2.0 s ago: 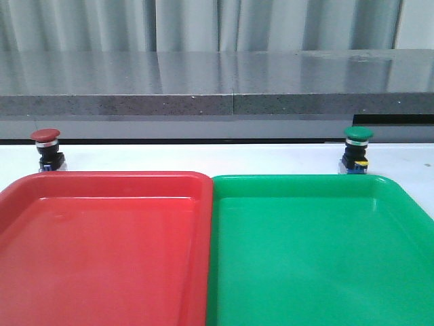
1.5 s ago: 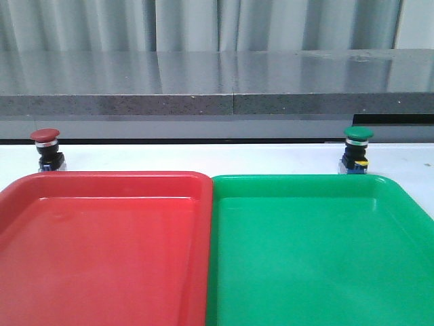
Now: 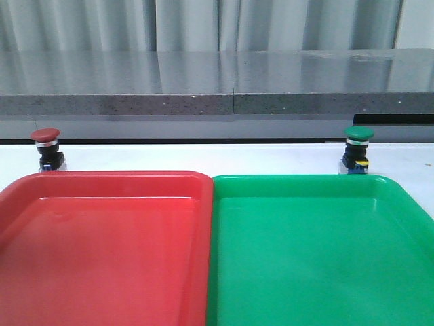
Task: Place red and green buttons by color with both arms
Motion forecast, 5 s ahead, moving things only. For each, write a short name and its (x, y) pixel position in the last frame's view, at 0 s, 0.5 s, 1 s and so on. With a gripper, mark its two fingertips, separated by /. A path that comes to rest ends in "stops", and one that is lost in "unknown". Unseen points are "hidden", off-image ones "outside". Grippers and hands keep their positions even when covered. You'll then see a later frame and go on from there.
red push button: (48, 151) (48, 151) (48, 151) (49, 151) (50, 142) (43, 100) (41, 143) (42, 196) (42, 205) (41, 210) (41, 211)
robot's left gripper: outside outside/(40, 80) (21, 142)/(69, 139) (34, 156)/(71, 154) (48, 152)/(68, 150) (37, 105)/(59, 102) (51, 120)/(74, 119) (33, 197)/(58, 195) (29, 201)/(63, 198) (22, 191)/(67, 187) (17, 80)/(21, 80)

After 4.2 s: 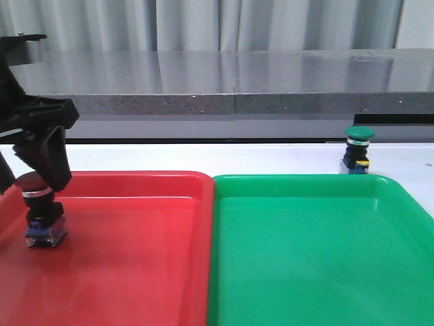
robot's left gripper: (24, 202)/(67, 199) (22, 148)/(58, 143) outside outside outside stops

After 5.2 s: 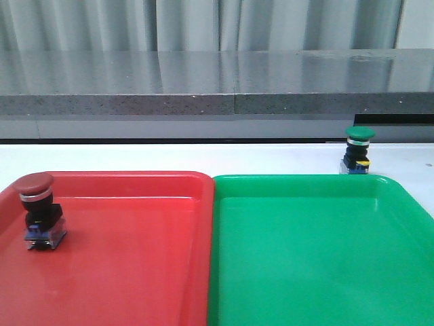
green push button: (356, 152) (356, 152) (356, 152) (356, 152) (357, 145) (359, 91) (357, 84) (358, 159) (352, 199) (349, 206) (349, 207)
robot's right gripper: outside (371, 89)/(418, 92) (342, 128)/(386, 131) (332, 147)/(373, 152) (338, 138)/(364, 141) (337, 72)/(364, 76) (336, 69)/(369, 77) (339, 156)/(373, 164) (331, 190)/(364, 197) (321, 190)/(369, 200) (367, 114)/(392, 119)

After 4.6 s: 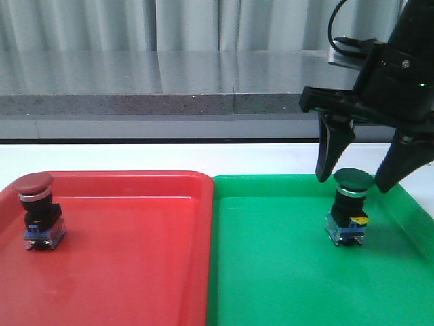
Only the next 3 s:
robot's right gripper: (321, 188)/(370, 199) (395, 89)/(400, 90) outside outside stops

